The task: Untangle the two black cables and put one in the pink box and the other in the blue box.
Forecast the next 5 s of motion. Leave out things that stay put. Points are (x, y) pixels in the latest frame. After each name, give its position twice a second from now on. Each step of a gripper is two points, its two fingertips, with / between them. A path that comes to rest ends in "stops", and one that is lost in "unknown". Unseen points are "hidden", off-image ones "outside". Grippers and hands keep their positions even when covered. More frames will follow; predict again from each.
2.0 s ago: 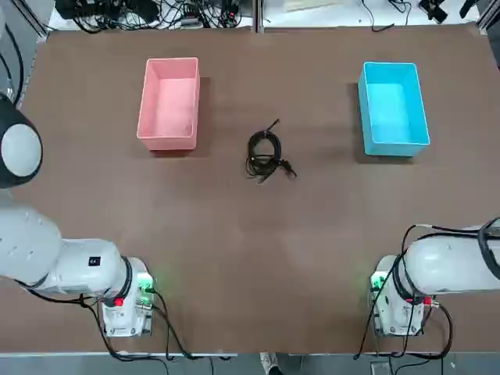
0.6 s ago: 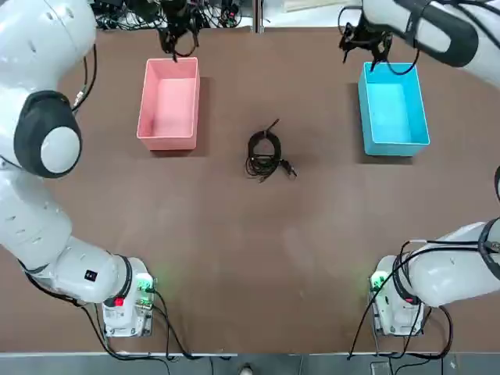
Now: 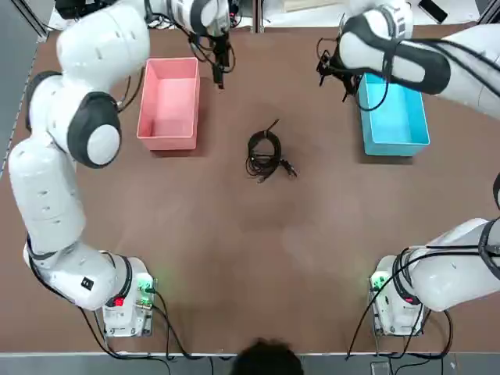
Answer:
coiled black cable: (265, 150) (265, 150) (265, 150) (265, 150) (263, 151) (263, 142) (269, 124) (277, 111) (282, 103) stops
thin black cable with plug: (270, 166) (270, 166) (270, 166) (270, 166) (266, 165) (265, 156) (271, 140) (280, 130) (285, 124) stops
left gripper: (221, 89)/(219, 80) (255, 115)/(254, 105) (261, 132)/(260, 122) (262, 140)/(262, 129) (263, 137)/(262, 131) (262, 125)/(262, 120) (264, 105)/(263, 100) (270, 93)/(271, 89) (275, 86)/(276, 82) stops
right gripper: (320, 86)/(343, 102) (314, 96)/(335, 113) (314, 96)/(335, 113) (314, 96)/(335, 113) (314, 96)/(335, 113) (315, 93)/(335, 112) (314, 90)/(332, 112) (310, 92)/(323, 118) (305, 96)/(314, 124) (301, 101)/(308, 126) (301, 104)/(305, 123)

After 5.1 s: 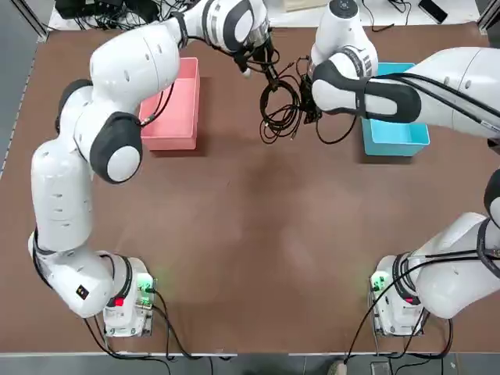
coiled black cable: (280, 103) (279, 102) (265, 104) (229, 106) (190, 101) (159, 96) (175, 106) stops
thin black cable with plug: (283, 123) (285, 119) (309, 106) (364, 88) (392, 85) (400, 91) (393, 97) (381, 106) (378, 112) stops
left gripper: (273, 85)/(274, 81) (270, 84)/(272, 80) (257, 85)/(259, 81) (223, 86)/(225, 82) (187, 81)/(188, 78) (159, 77)/(160, 73) (163, 84)/(167, 73) (155, 61)/(162, 44) outside outside outside
right gripper: (301, 105)/(305, 123) (304, 106)/(306, 111) (327, 88)/(330, 91) (375, 61)/(378, 63) (397, 59)/(401, 60) (400, 66)/(404, 67) (391, 73)/(395, 74) (377, 83)/(396, 80) (383, 69)/(407, 69) (405, 38)/(433, 39) (423, 8)/(454, 11)

